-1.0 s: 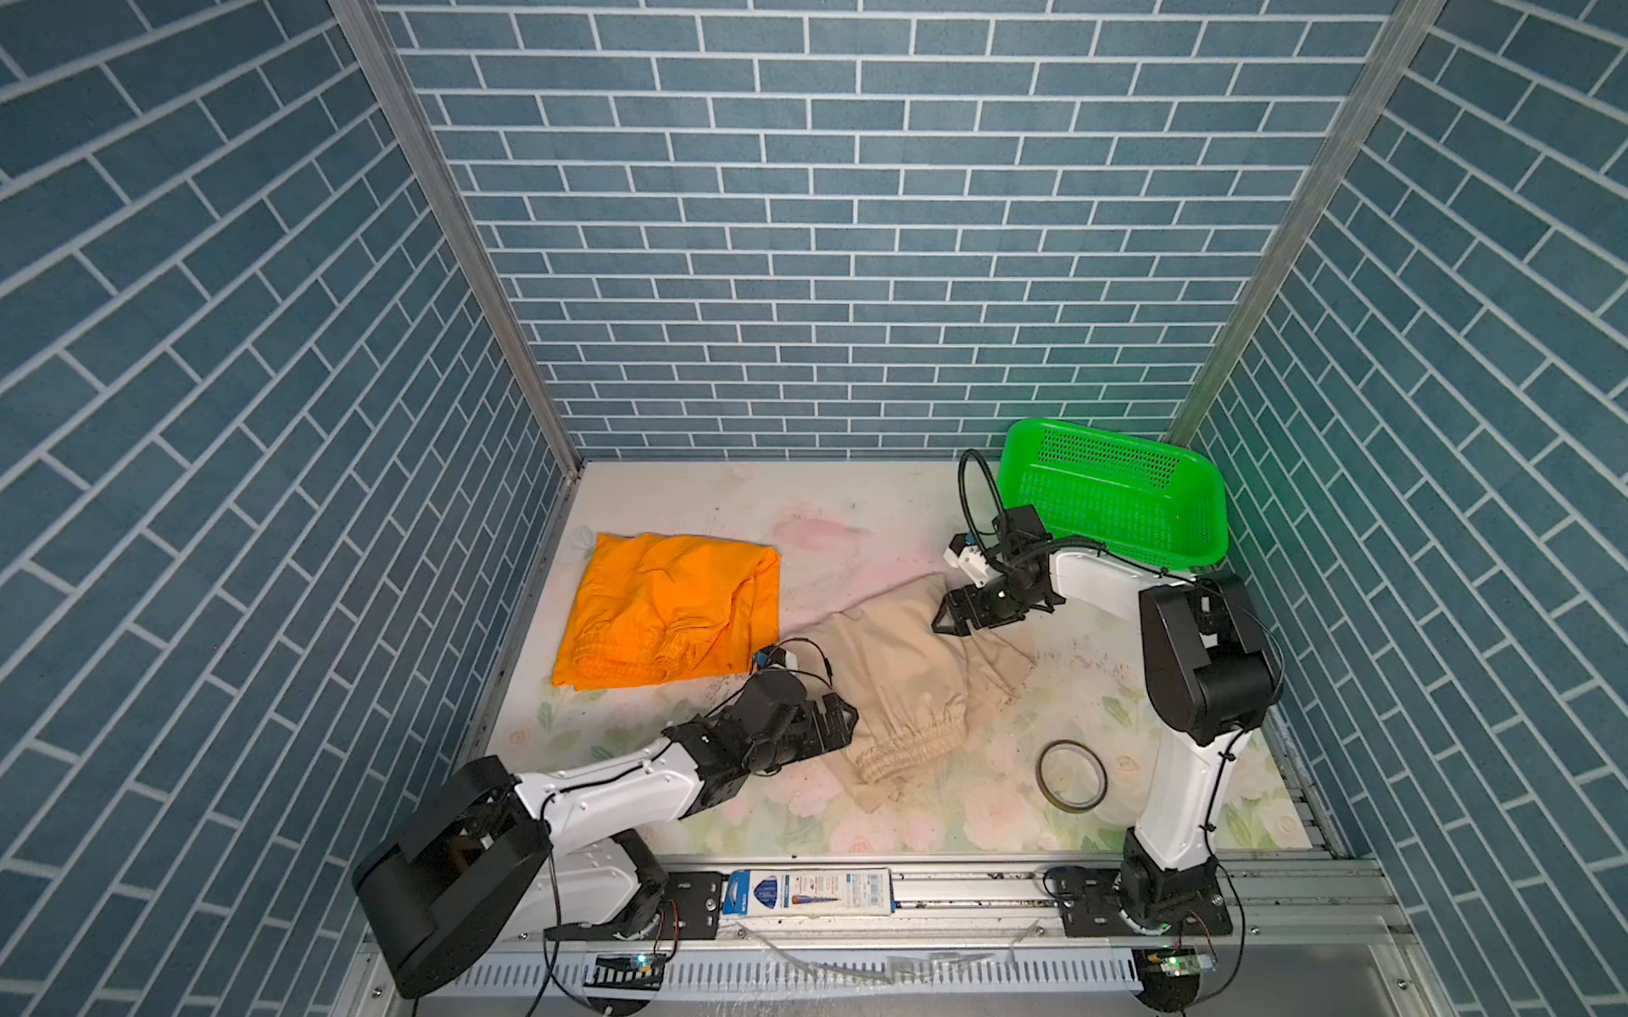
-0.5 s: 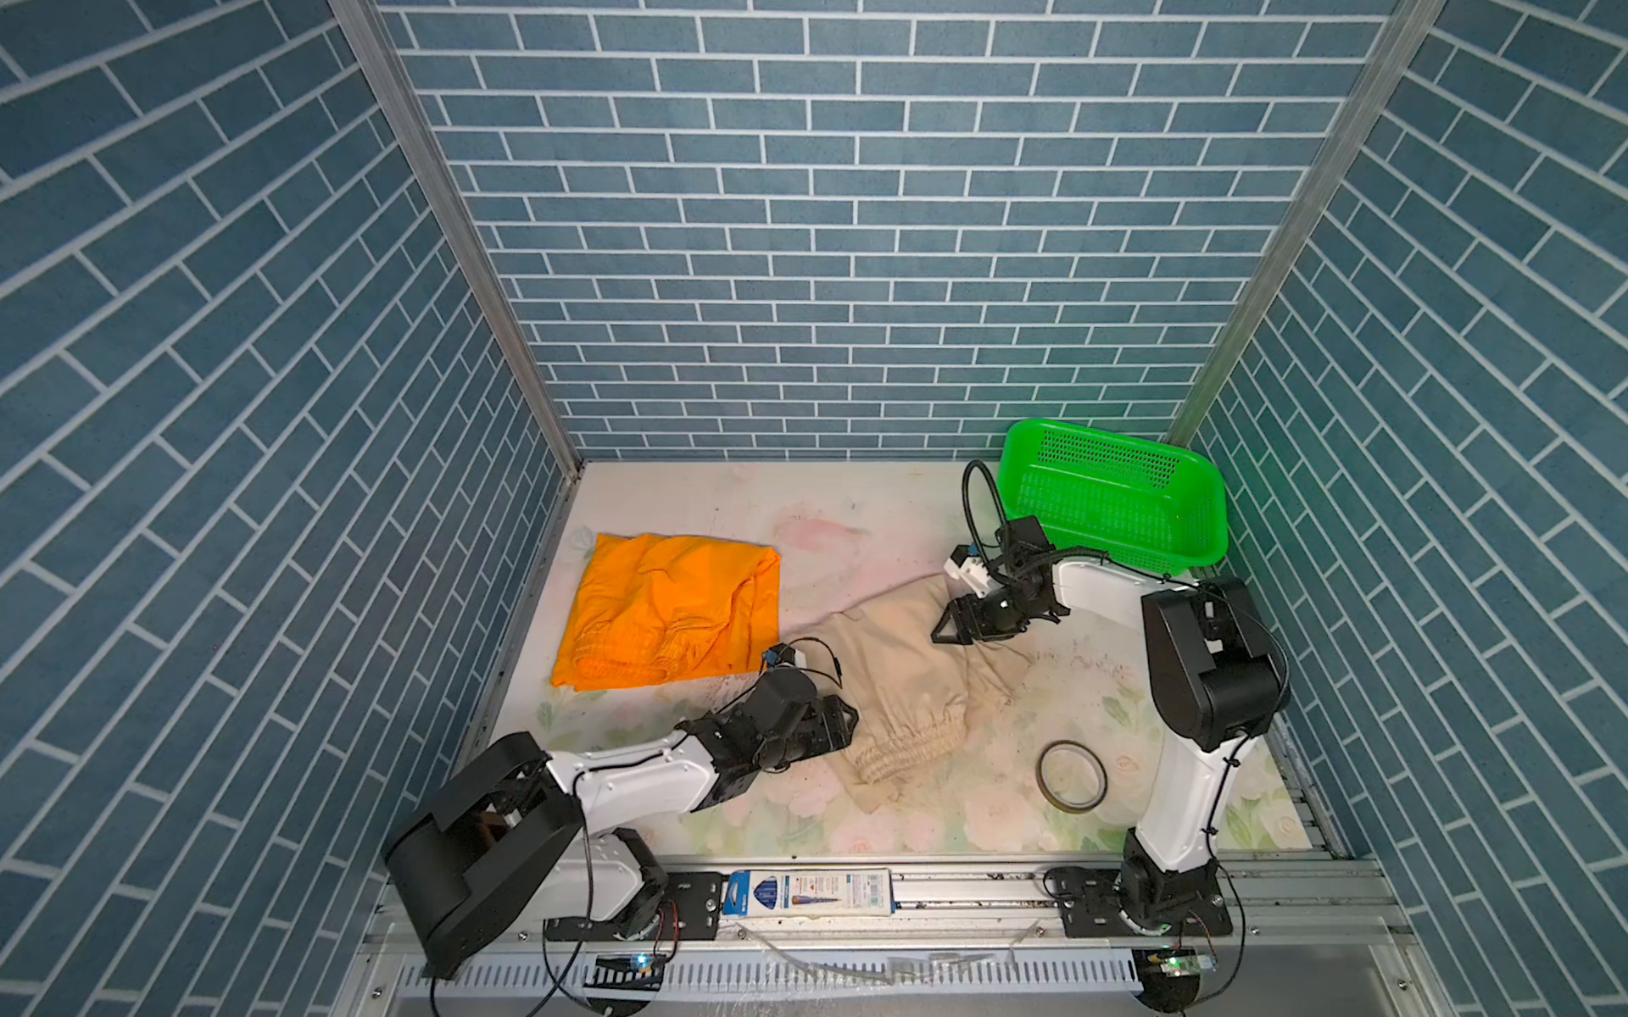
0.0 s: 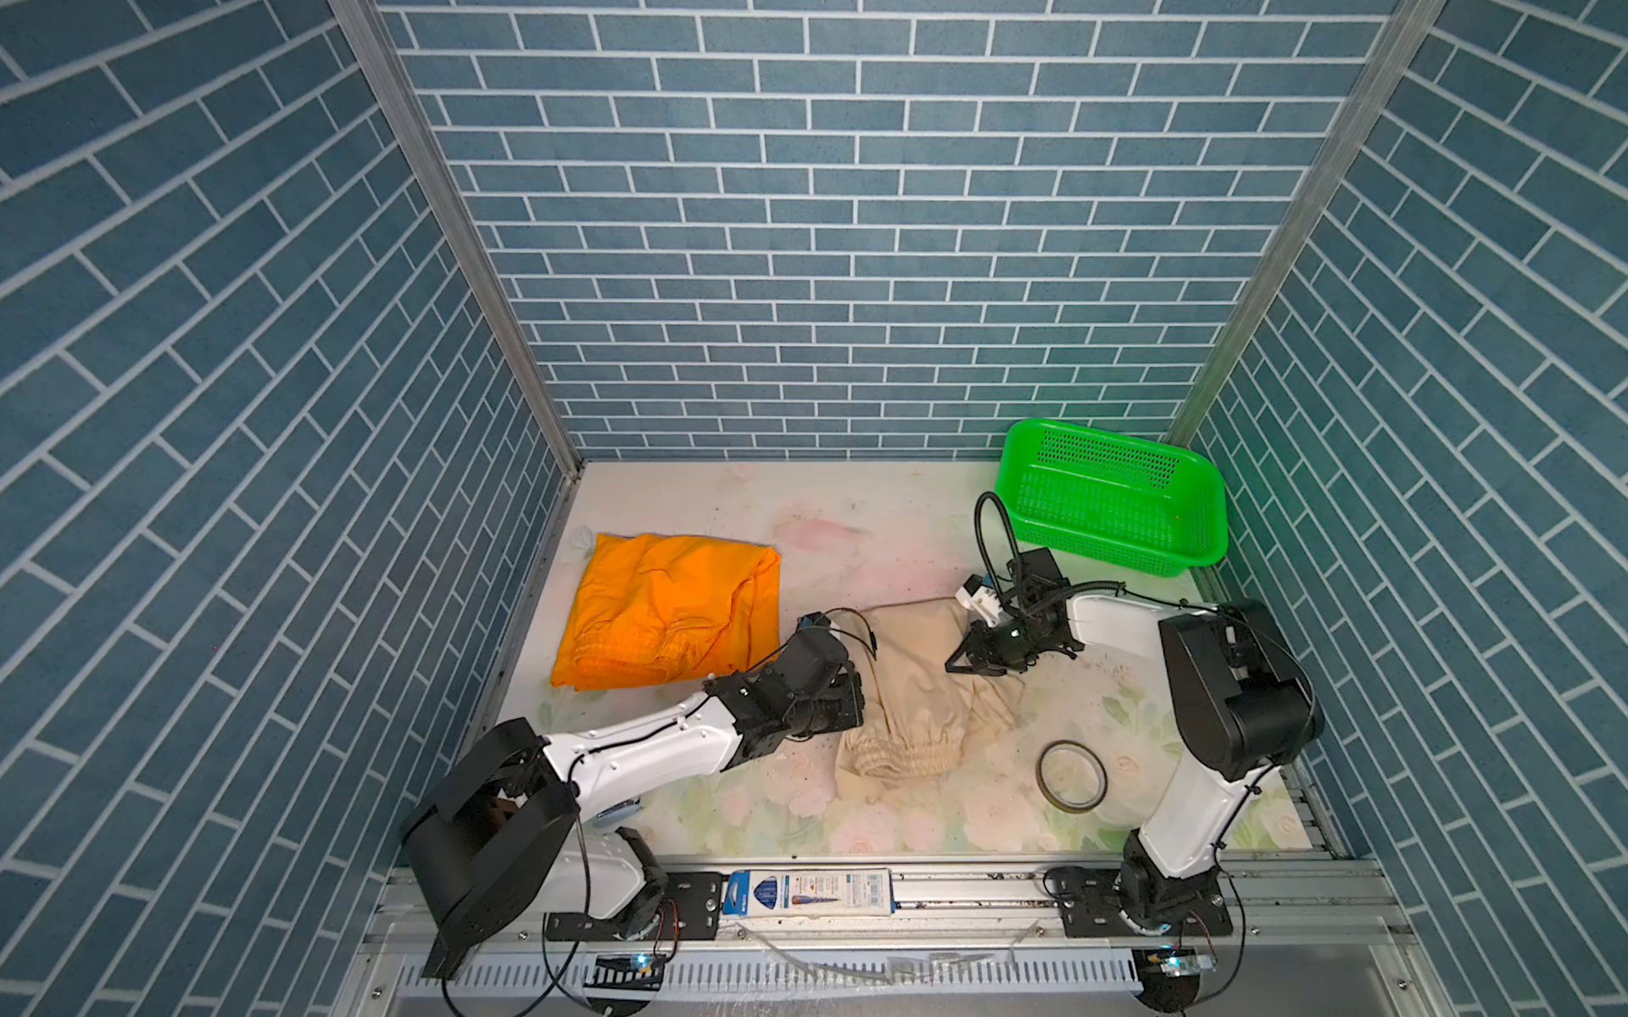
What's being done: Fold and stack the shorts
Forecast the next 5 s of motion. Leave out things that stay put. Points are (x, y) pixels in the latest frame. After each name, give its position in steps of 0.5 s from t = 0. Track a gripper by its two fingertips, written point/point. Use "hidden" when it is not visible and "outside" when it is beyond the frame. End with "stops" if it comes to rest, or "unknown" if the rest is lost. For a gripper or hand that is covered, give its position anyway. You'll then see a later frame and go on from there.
beige shorts: (923, 686) (825, 642) (728, 597) (710, 598) (692, 599) (683, 599) (687, 596) (689, 595) (689, 595) (671, 579) (652, 563)
orange shorts: (669, 610) (669, 610) (669, 610) (669, 610) (669, 610) (669, 610) (669, 610) (669, 610) (669, 610) (650, 597) (632, 585)
robot's left gripper: (865, 701)/(865, 701) (826, 645)/(827, 645) (682, 574)/(683, 573) (626, 557)/(626, 557) (584, 572)/(625, 557) (600, 554)/(631, 544) (722, 666)/(722, 666) (748, 689)/(748, 689) (738, 661)/(738, 661) (690, 604)/(690, 604) (662, 582)/(695, 580)
robot's right gripper: (947, 669)/(948, 669) (905, 655)/(907, 655) (780, 584)/(782, 584) (732, 570)/(733, 570) (726, 589)/(742, 591) (758, 576)/(781, 574) (882, 611)/(905, 608) (907, 641)/(931, 639) (907, 639)/(931, 637) (903, 629)/(928, 628) (1004, 583)/(1044, 586)

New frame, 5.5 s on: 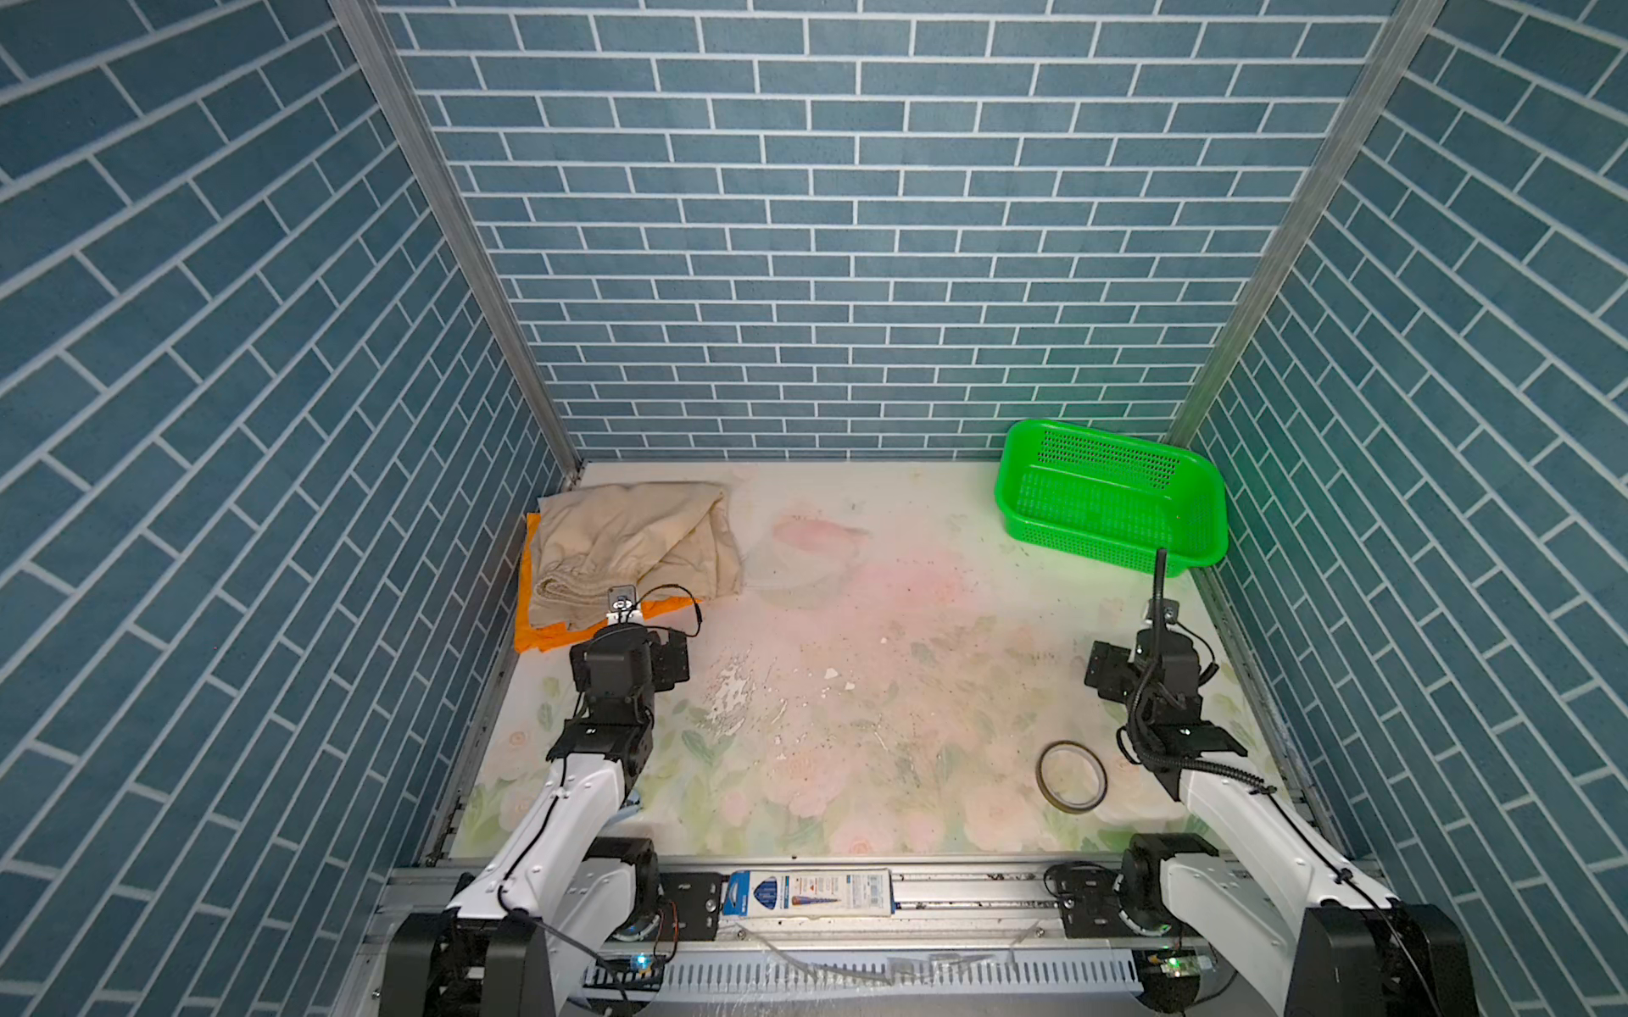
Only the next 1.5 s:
robot's left gripper: (605, 639)/(672, 630) (638, 609)/(699, 608) (644, 604)/(706, 605) (652, 597)/(711, 603)
robot's right gripper: (1103, 647)/(1165, 661) (1084, 616)/(1144, 623) (1077, 596)/(1139, 601) (1076, 597)/(1138, 602)

